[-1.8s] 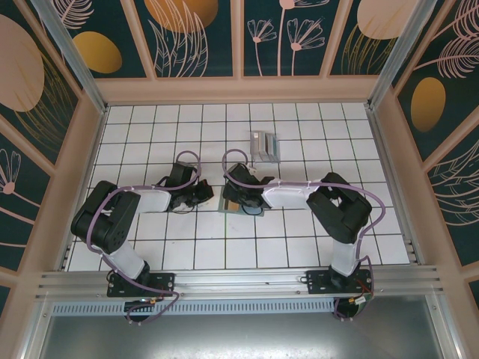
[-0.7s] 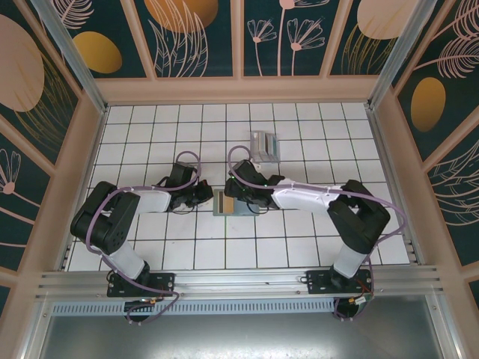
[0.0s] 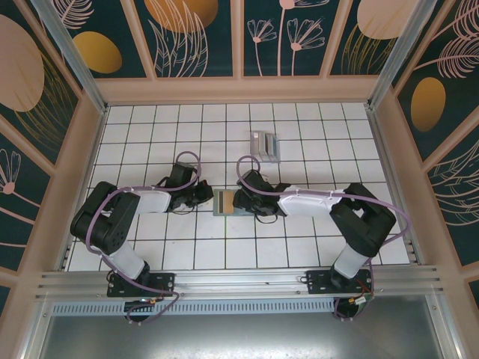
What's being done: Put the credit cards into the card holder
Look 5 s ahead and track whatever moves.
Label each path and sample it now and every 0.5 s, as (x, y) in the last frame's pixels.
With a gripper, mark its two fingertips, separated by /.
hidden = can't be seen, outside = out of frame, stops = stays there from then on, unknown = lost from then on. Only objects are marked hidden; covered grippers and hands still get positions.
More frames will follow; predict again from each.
robot's right gripper: (239, 201)/(253, 205) (242, 200)/(256, 205) (242, 201)/(255, 205) (243, 201)/(253, 204) (246, 198)/(258, 201) (250, 200)/(257, 202) (249, 203)/(256, 205) (247, 203)/(253, 205) (247, 203)/(251, 204) (247, 203)/(250, 204) (241, 201)/(246, 203)

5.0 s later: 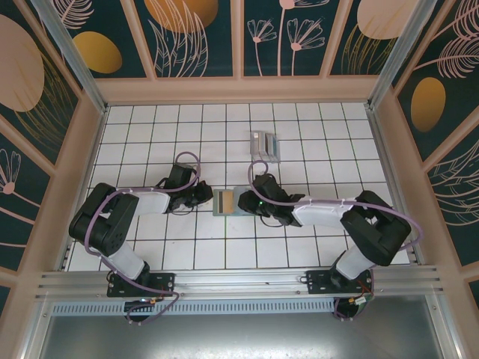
robot's right gripper: (241, 201)/(246, 203) (239, 200)/(245, 202) (236, 199)/(243, 202) (239, 200)/(245, 203) (243, 196)/(246, 197) (243, 198)/(246, 200) (237, 193)/(241, 195) (233, 192)/(239, 195) (232, 193)/(237, 194) stops

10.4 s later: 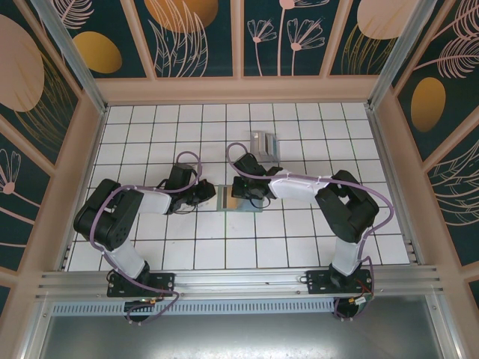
robot's left gripper: (214, 192)/(215, 191) (214, 191)/(216, 191) (214, 191)/(216, 191) (215, 191)/(217, 190) (224, 186)/(228, 184) (231, 185)/(235, 182) (219, 184)/(227, 181) (222, 186)/(229, 184) (206, 176)/(216, 174) (187, 171)/(202, 167) (186, 171)/(200, 168)
robot's right gripper: (238, 191)/(239, 191) (240, 186)/(240, 186) (232, 190)/(239, 190) (229, 186)/(236, 186) (236, 183)/(246, 184) (248, 176)/(259, 180) (250, 177)/(261, 181) (249, 177)/(260, 181) (265, 143)/(278, 147) (260, 137)/(276, 138) (258, 132)/(275, 133)

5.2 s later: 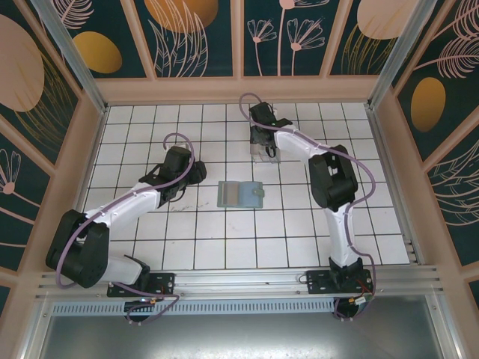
clear plastic card box: (265, 147) (265, 147) (266, 147) (267, 147) (268, 147) (270, 148) (273, 149) (276, 149) (279, 149) stops
robot's left gripper: (187, 171)/(201, 168) (188, 171)/(201, 168) (191, 173)/(204, 171) (193, 174)/(205, 171) (193, 174)/(206, 172) (194, 174)/(206, 172) (194, 174)/(206, 172) (194, 175)/(206, 172) (195, 176)/(207, 173) (198, 176)/(210, 174) (210, 186)/(219, 184)
robot's right gripper: (258, 136)/(274, 137) (261, 140)/(277, 140) (265, 134)/(281, 134) (260, 135)/(277, 135) (261, 139)/(283, 139) (267, 139)/(289, 138) (271, 139)/(291, 139) (272, 137)/(290, 136) (277, 137)/(282, 137) (275, 136)/(275, 136) (262, 176)/(262, 176)

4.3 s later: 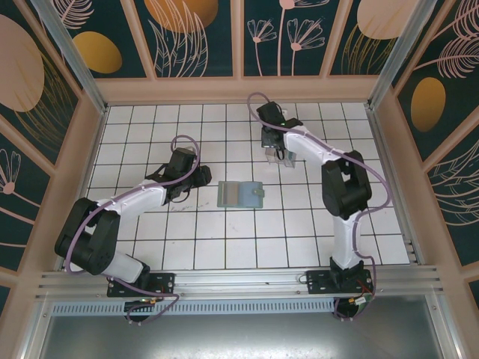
gold card with black stripe: hidden hidden (253, 188) (249, 194) (245, 196) (245, 193) (239, 193) (234, 193) (229, 193) stops
robot's left gripper: (195, 176)/(207, 173) (205, 179)/(216, 178) (212, 188)/(220, 186) (212, 190)/(220, 188) stops
robot's right gripper: (277, 138)/(277, 138) (265, 154)/(265, 154) (259, 183)/(259, 183) (253, 189)/(253, 189) (250, 190)/(250, 190) (250, 188)/(251, 188) (243, 189)/(243, 189) (240, 190)/(240, 190) (232, 191)/(232, 191) (229, 187)/(234, 190) (238, 184)/(247, 188)

